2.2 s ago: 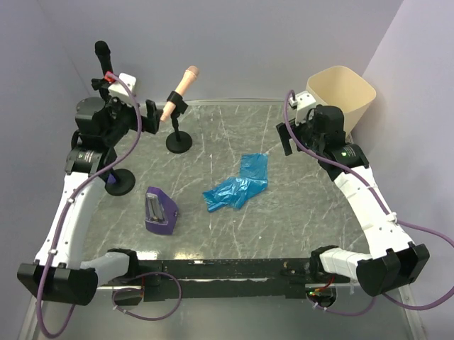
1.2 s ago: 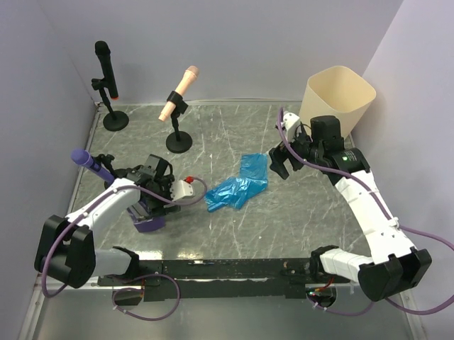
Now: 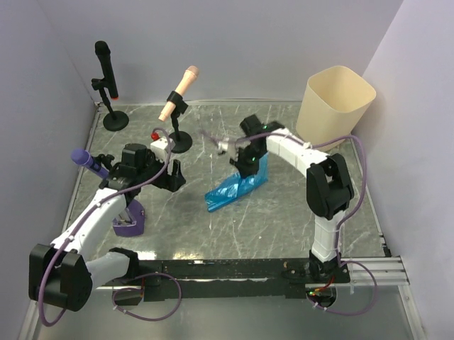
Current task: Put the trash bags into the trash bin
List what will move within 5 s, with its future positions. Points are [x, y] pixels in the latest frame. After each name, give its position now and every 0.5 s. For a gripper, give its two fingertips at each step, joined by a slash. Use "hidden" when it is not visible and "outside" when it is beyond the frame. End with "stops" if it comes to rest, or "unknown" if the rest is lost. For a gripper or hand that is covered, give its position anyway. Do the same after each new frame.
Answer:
long blue trash bag: [243, 183] [241, 177] [249, 175] [260, 174] [259, 181] [260, 181] [261, 182] [261, 183] [260, 186] [257, 174] [251, 157]
small blue trash bag roll: [211, 202] [226, 201] [228, 197] [231, 189] [231, 189] [232, 188] [232, 188] [232, 190] [231, 195] [234, 165] [240, 121]
robot's left gripper: [168, 173]/[185, 181] [186, 179]/[202, 182] [188, 186]/[205, 184] [186, 188]/[204, 185] [165, 180]/[182, 174] [154, 178]/[171, 171] [154, 177]/[171, 171] [152, 170]/[170, 166] [150, 169]/[169, 166] [159, 167]/[176, 169] [195, 138]/[203, 160]
robot's right gripper: [243, 178]/[243, 178] [254, 159]/[254, 159] [275, 151]/[275, 151] [285, 146]/[296, 143] [243, 190]/[245, 183] [232, 197]/[233, 190] [235, 191]/[235, 191] [235, 192]/[235, 192] [232, 207]/[234, 200] [236, 191]/[236, 191] [242, 132]/[242, 132]

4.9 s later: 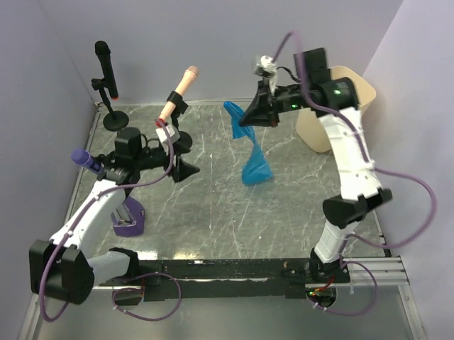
long blue trash bag: [254, 156] [242, 160] [233, 155] [221, 143] [203, 145] [203, 192] [211, 199] [211, 201] [212, 201] stops
small blue trash bag roll: [238, 118] [245, 127] [245, 121] [242, 109] [238, 120] [252, 172] [270, 190] [272, 197] [273, 197] [277, 196] [281, 196]
robot's left gripper: [189, 151]/[199, 169] [215, 128]/[220, 157] [240, 127]/[247, 153] [211, 112]/[216, 119] [191, 115]/[207, 140] [200, 150]/[212, 167] [220, 173]/[228, 183] [208, 175]/[216, 183] [205, 201]/[206, 201] stops
robot's right gripper: [238, 123]/[238, 123] [245, 134]/[245, 134] [251, 132]/[251, 132] [241, 114]/[241, 114] [237, 123]/[237, 123] [252, 174]/[252, 174] [270, 193]/[274, 194] [270, 192]/[284, 192] [273, 194]/[286, 194] [293, 192]/[305, 191] [275, 192]/[289, 189]

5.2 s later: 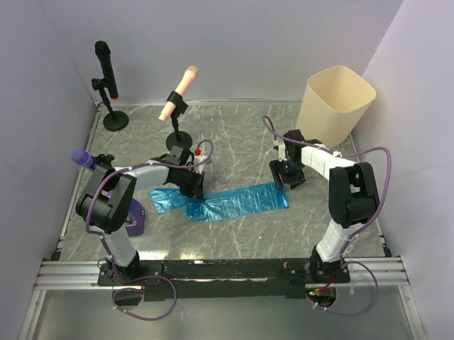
long blue trash bag: [216, 203] [211, 203] [208, 203] [205, 201] [202, 193] [205, 181] [211, 170] [214, 161] [214, 157] [217, 157] [223, 158]
small blue trash bag roll: [283, 195] [275, 197] [268, 199] [260, 193] [248, 171] [249, 153] [256, 137] [264, 128] [265, 127] [270, 123] [274, 120]
robot's left gripper: [203, 200]/[203, 200] [200, 198]/[200, 198] [198, 198]/[198, 198] [197, 199]/[197, 199] [200, 169]/[209, 182] [218, 142]/[221, 161] [235, 151]/[235, 153] [233, 144]/[233, 144] [229, 146]/[229, 146] [228, 147]/[227, 153] [239, 128]/[246, 147]
robot's right gripper: [277, 191]/[291, 188] [265, 196]/[279, 194] [249, 201]/[265, 196] [252, 202]/[252, 202] [241, 179]/[241, 179] [241, 151]/[241, 151] [249, 138]/[249, 138] [256, 129]/[256, 129] [263, 119]/[263, 119] [269, 121]/[269, 121] [271, 114]/[271, 114]

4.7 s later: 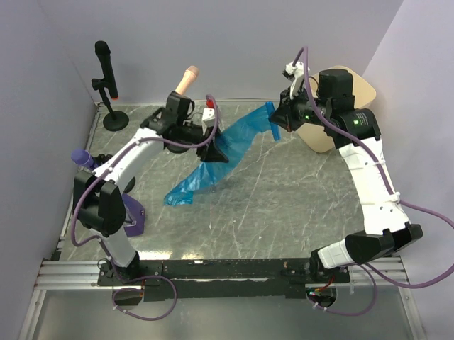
long blue trash bag: [219, 156] [226, 159] [229, 159] [230, 158] [231, 156] [232, 155] [229, 149] [223, 151] [218, 152] [215, 132] [216, 108]
small blue trash bag roll: [273, 121] [274, 119] [275, 120] [275, 120] [271, 122] [263, 121] [252, 129] [289, 163] [325, 197] [332, 200] [332, 200]
robot's left gripper: [231, 149]/[229, 161] [234, 119]/[243, 138] [248, 110]/[255, 127] [254, 112]/[256, 119] [255, 111]/[255, 111] [256, 113]/[256, 113] [244, 92]/[244, 92] [231, 118]/[231, 118] [228, 108]/[228, 108] [223, 80]/[223, 80] [222, 57]/[222, 57]
robot's right gripper: [270, 118]/[270, 118] [272, 115]/[272, 115] [272, 117]/[272, 117] [272, 117]/[272, 117] [269, 122]/[269, 122] [259, 116]/[259, 116] [247, 115]/[247, 115] [289, 134]/[289, 134] [323, 193]/[333, 188] [272, 177]/[288, 160] [222, 150]/[235, 133]

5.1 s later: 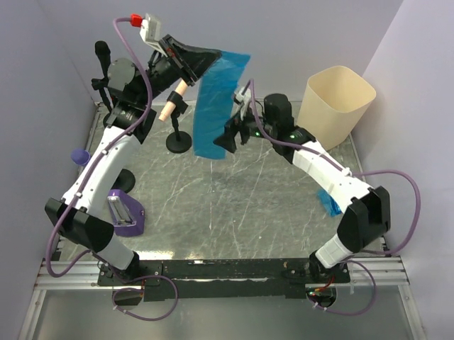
long blue trash bag: [216, 103] [211, 88] [214, 93] [231, 152] [248, 162] [254, 157] [256, 160] [258, 158] [260, 158] [263, 155] [266, 152]
robot's left gripper: [220, 52]/[220, 52] [206, 26]/[206, 26] [204, 25]/[205, 26] [191, 92]/[210, 104] [213, 160]/[217, 184] [232, 162]/[233, 180] [245, 167]/[245, 180] [257, 167]/[257, 171] [240, 143]/[247, 161] [234, 141]/[240, 159] [252, 159]/[255, 172]
robot's right gripper: [214, 140]/[226, 124] [209, 140]/[219, 123] [217, 149]/[217, 149] [242, 159]/[242, 159] [250, 149]/[250, 149] [254, 145]/[254, 145] [256, 148]/[256, 148] [259, 150]/[259, 150] [260, 149]/[260, 149] [262, 145]/[262, 145] [262, 144]/[262, 144]

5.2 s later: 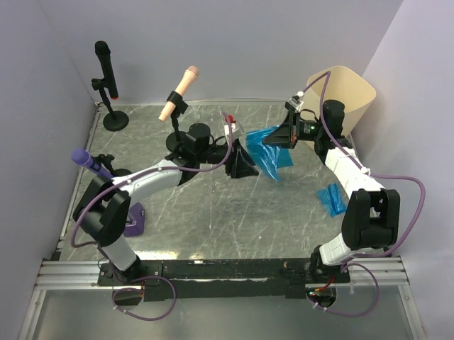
long blue trash bag: [267, 151] [266, 152] [255, 158] [245, 160] [238, 159] [237, 159] [237, 159] [236, 161] [235, 171] [233, 181] [233, 180]
robot's left gripper: [256, 164]/[258, 172] [259, 162]/[261, 168] [248, 163]/[248, 163] [235, 160]/[235, 160] [235, 160]/[235, 160] [235, 160]/[235, 160] [234, 160]/[234, 160] [232, 156]/[231, 158] [194, 139]/[201, 164] [214, 147]/[217, 166] [223, 154]/[223, 154]
robot's right gripper: [262, 141]/[262, 141] [262, 140]/[262, 140] [275, 145]/[280, 150] [262, 194]/[269, 169] [251, 177]/[255, 157] [247, 171]/[248, 157] [242, 173]/[241, 164] [242, 163]/[242, 163] [234, 160]/[234, 160] [238, 163]/[238, 163] [236, 163]/[236, 163]

